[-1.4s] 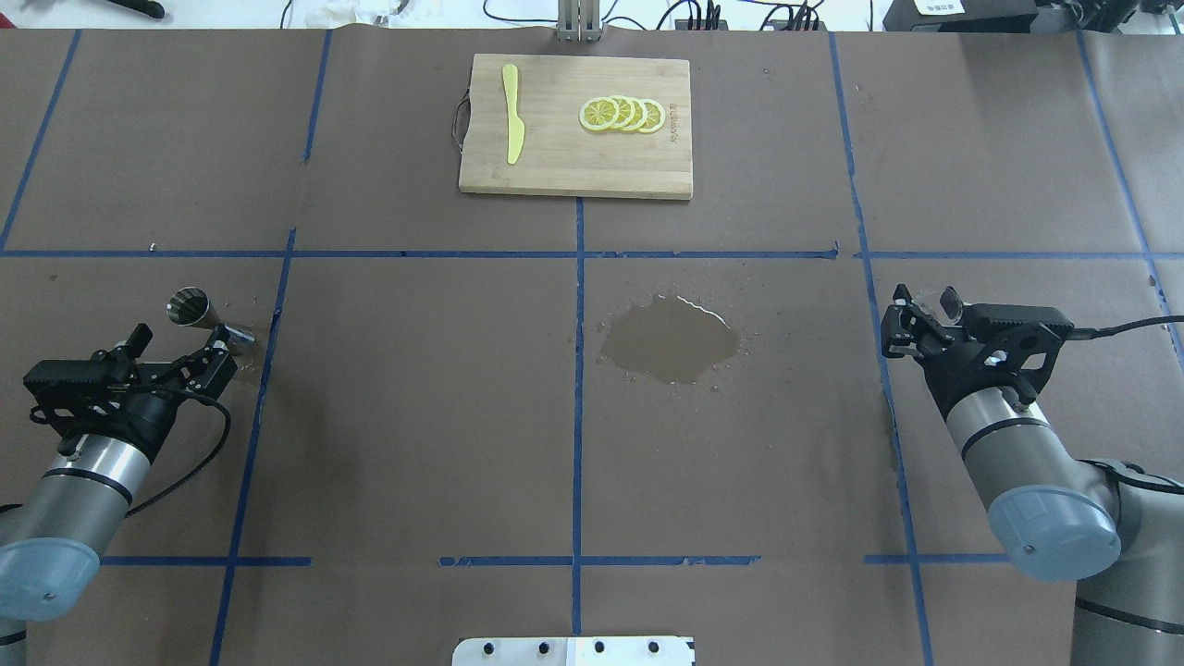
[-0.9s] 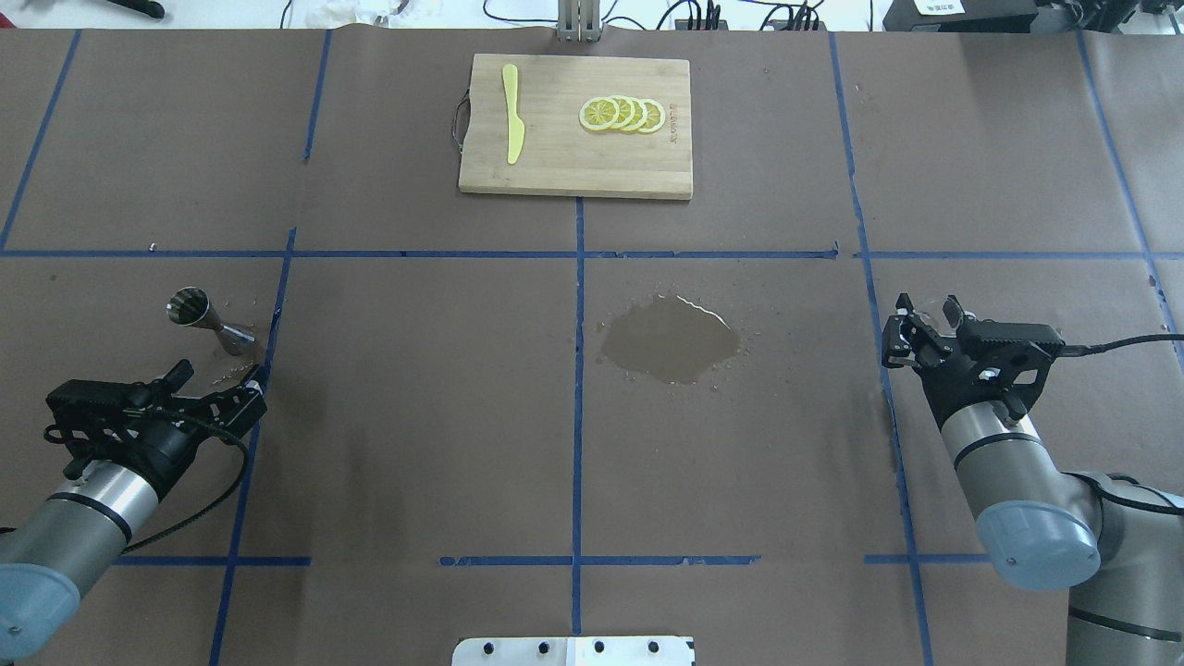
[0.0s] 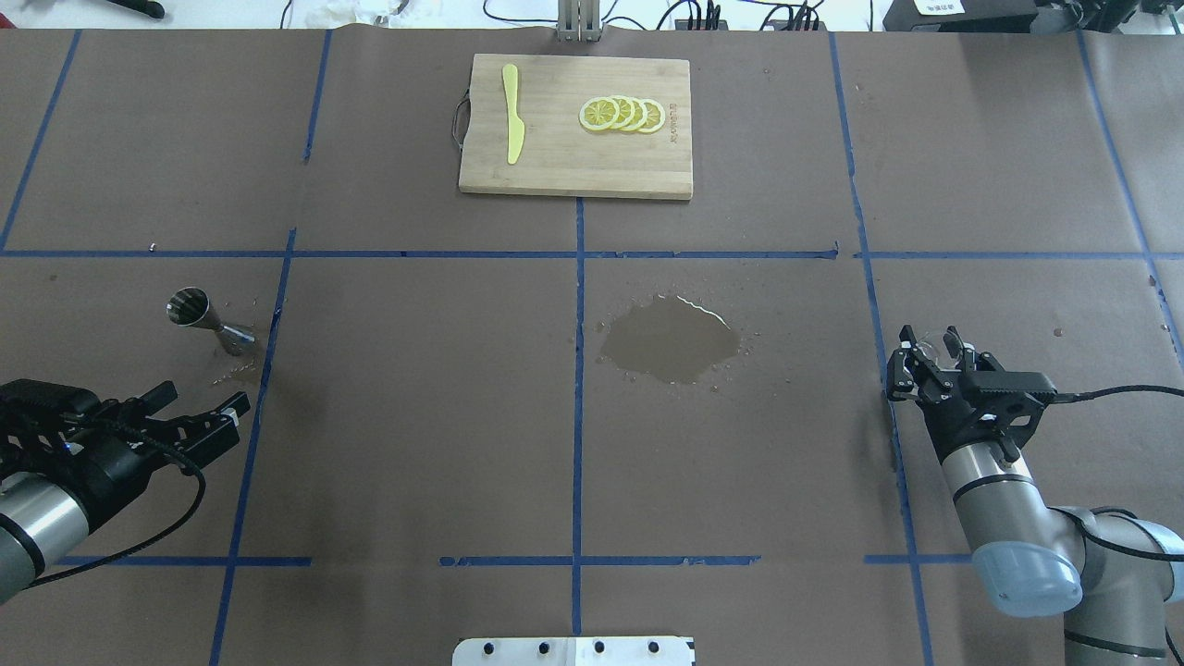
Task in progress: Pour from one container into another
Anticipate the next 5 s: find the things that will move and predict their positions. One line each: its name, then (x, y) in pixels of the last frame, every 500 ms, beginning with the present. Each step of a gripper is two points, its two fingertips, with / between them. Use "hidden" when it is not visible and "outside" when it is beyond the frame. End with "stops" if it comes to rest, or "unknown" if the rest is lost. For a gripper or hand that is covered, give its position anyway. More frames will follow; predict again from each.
robot's left gripper: (179, 385)/(246, 396) (176, 387)/(243, 398) (175, 386)/(243, 398) (176, 386)/(244, 398) (177, 386)/(245, 397) (191, 396)/(256, 410) (188, 407)/(254, 426) (150, 384)/(220, 407) (87, 338)/(159, 368) outside/(51, 314) outside
robot's right gripper: (906, 327)/(945, 328) (900, 342)/(939, 342) (895, 350)/(939, 349) (885, 355)/(954, 353) (896, 369)/(967, 363) (927, 420)/(997, 410) (943, 476)/(1014, 462) (972, 474)/(1051, 467) (1020, 405)/(1104, 389) (1058, 343)/(1146, 314) (1138, 309)/outside

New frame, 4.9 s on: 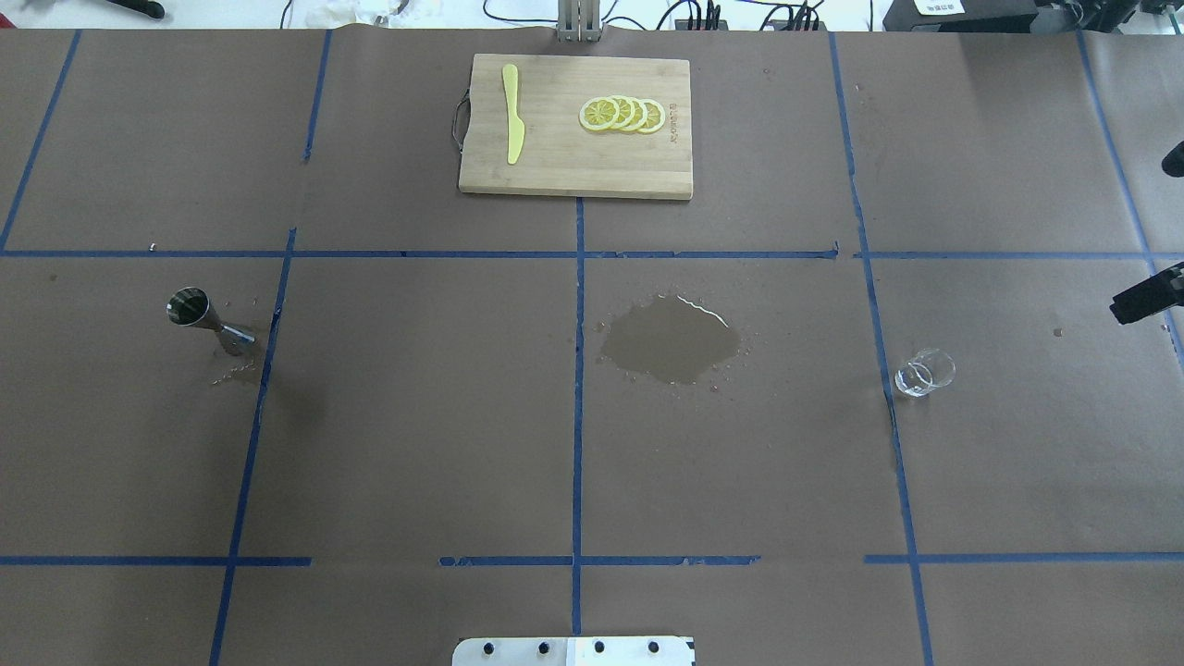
robot's right gripper: (1124, 314)/outside outside outside outside outside outside outside outside stops

